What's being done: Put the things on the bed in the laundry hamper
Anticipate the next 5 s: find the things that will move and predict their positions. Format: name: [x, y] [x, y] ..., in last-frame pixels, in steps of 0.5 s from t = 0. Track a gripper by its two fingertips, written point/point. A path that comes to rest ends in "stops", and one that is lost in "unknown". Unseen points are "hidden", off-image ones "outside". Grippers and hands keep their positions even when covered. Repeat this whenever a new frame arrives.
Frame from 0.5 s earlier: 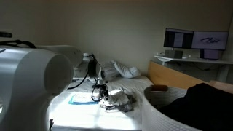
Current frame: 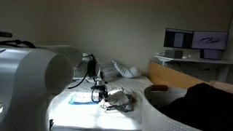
white cloth: [116, 98] [116, 98] [116, 98] [120, 93] [125, 87] [130, 82] [139, 73] [145, 62] [152, 51] [156, 45] [156, 38]
grey cloth with black stripes: [122, 104] [122, 104] [122, 104] [124, 102] [126, 100] [128, 98] stops
gripper: [107, 102]/[103, 101] [106, 103]/[105, 103] [107, 102]/[105, 102] [117, 94]/[115, 94] [127, 87]/[125, 87] [131, 76]/[130, 76] [139, 65]/[138, 65] [146, 55]/[145, 55] [152, 45]/[152, 44] [153, 39]/[154, 38] [154, 34]/[154, 33]

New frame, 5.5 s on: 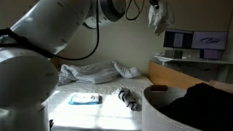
white cloth: [161, 16] [176, 3] [187, 2] [194, 36] [199, 75] [204, 106] stops
gripper: [159, 7]/[160, 6] outside outside outside outside outside outside [154, 33]/[161, 28] [139, 53]/[145, 50] [129, 63]/[134, 61] [129, 68]/[132, 67]

